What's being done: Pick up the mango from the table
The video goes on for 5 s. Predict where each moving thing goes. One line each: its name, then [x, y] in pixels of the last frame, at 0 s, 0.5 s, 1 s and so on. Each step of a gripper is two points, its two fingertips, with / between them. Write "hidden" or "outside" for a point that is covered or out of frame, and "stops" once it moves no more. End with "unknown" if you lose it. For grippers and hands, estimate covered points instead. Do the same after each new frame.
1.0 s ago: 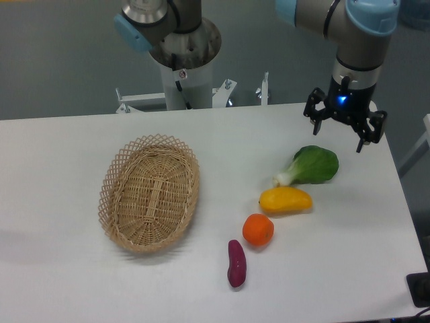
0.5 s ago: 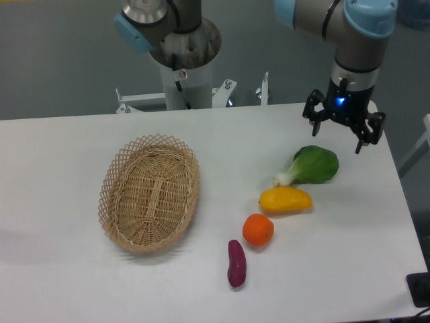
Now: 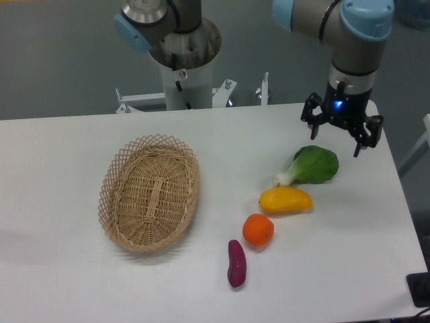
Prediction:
yellow mango: [286, 201] [286, 201] [286, 201] [286, 201] [286, 201] [286, 201] [286, 202] [286, 202] [293, 204] [300, 202] [301, 193]
gripper: [357, 152]/[317, 137] [338, 177]/[302, 160] [321, 192]/[290, 171] [302, 205]/[277, 181] [291, 211]/[268, 186] [289, 213]/[266, 189] [288, 211]/[268, 190] [287, 210]/[273, 195] [300, 208]/[285, 196] [314, 209]/[292, 200] [310, 194]/[287, 188]

